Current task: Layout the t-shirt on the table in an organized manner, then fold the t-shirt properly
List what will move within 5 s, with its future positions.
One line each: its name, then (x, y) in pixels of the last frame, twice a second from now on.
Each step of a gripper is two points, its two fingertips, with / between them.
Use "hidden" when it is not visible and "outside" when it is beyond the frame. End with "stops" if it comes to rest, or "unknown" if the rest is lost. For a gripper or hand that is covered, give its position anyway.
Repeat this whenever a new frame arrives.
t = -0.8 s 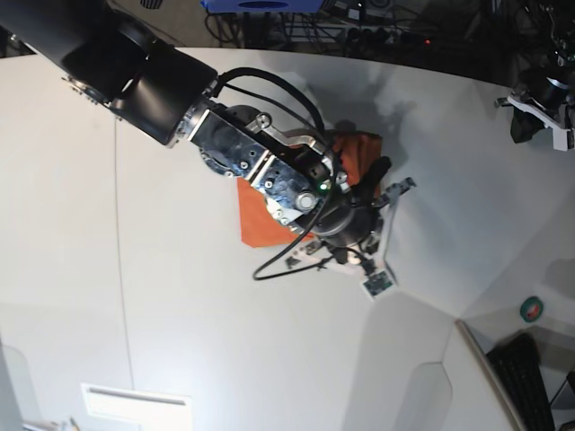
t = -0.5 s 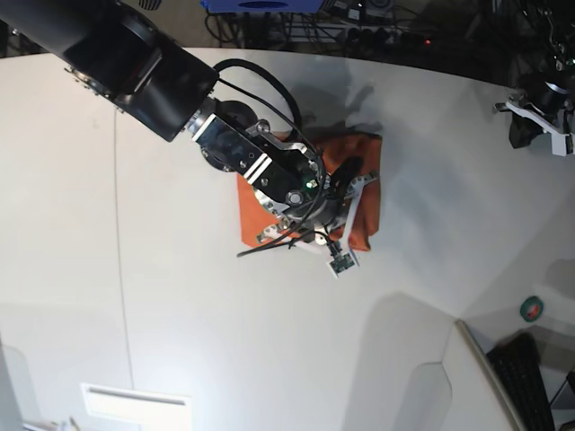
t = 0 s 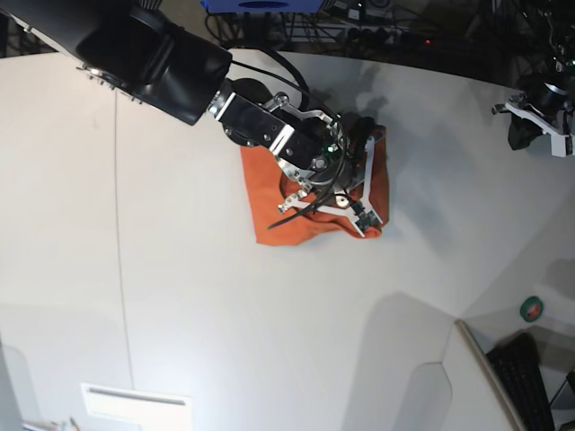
orange t-shirt: (315, 186) (315, 186) (315, 186) (315, 186) (315, 186) (315, 186) (315, 186) (315, 186) (303, 169) (267, 145) (242, 136)
robot's left gripper: (514, 147)/(514, 147) (514, 147)/(514, 147) (490, 165)/(490, 165) (367, 193)/(367, 193) (381, 182)/(381, 182) (406, 174)/(405, 174) (410, 180)/(367, 177) (376, 188)/(337, 190) (350, 186)/(345, 184) (298, 187)/(298, 181) (248, 183)/(248, 176)
robot's right gripper: (346, 195)/(345, 195) (343, 223)/(342, 224) (337, 266)/(336, 266) (281, 251)/(279, 251) (277, 229)/(276, 230) (280, 237)/(279, 237) (259, 217)/(258, 217) (252, 212)/(251, 213) (173, 213)/(171, 213) (132, 189)/(131, 189) (128, 183)/(127, 182)

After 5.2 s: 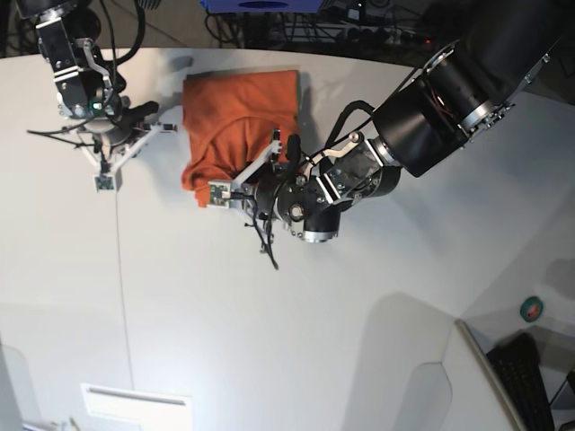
orange t-shirt: (240, 136) (237, 143) stops
robot's left gripper: (242, 187)/(242, 180) (231, 200)/(232, 185) (213, 250)/(207, 200) (289, 269)/(265, 226) (367, 142)/(367, 142) (403, 144)/(403, 144) (408, 136)/(408, 136) (384, 129)/(384, 129) (372, 31)/(372, 31) outside outside
robot's right gripper: (132, 160)/(131, 160) (169, 137)/(168, 137) (177, 129)/(176, 129) (185, 111)/(184, 111) (162, 122)/(161, 122) (189, 113)/(187, 113) (211, 110)/(209, 111) (208, 105)/(207, 105) (94, 66)/(93, 67) outside outside

